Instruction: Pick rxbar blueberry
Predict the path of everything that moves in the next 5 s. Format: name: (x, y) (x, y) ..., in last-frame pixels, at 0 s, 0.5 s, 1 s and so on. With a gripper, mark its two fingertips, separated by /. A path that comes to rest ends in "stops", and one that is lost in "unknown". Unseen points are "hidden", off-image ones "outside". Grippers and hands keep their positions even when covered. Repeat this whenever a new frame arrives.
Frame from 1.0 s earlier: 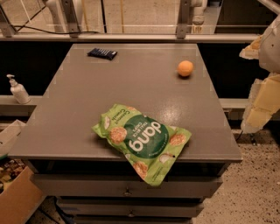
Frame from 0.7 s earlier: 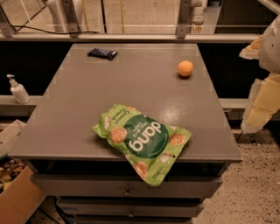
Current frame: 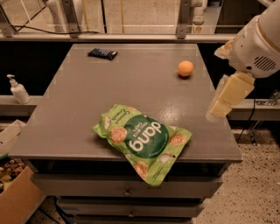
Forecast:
robot gripper: (211, 118)/(216, 53) (186, 107)/(198, 50) (161, 96)/(180, 47) (143, 89)/(168, 45) (130, 85)/(157, 45) (114, 78)/(142, 45) (100, 71)/(126, 45) (95, 68)/(117, 46) (93, 67)/(112, 47) (93, 65)/(112, 48) (94, 63)/(111, 48)

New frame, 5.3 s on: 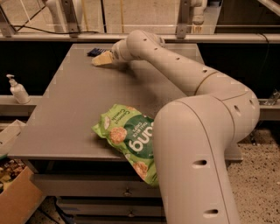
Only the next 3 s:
dark blue rxbar blueberry: (102, 54) (101, 54) (102, 53) (104, 54) (114, 55) (120, 55) (123, 56)
robot gripper: (94, 62)/(110, 49) (97, 59)/(108, 50) (99, 56)/(106, 51) (102, 55)/(107, 52) (113, 57)/(117, 53) (121, 58)/(124, 53) (127, 60)/(130, 54)

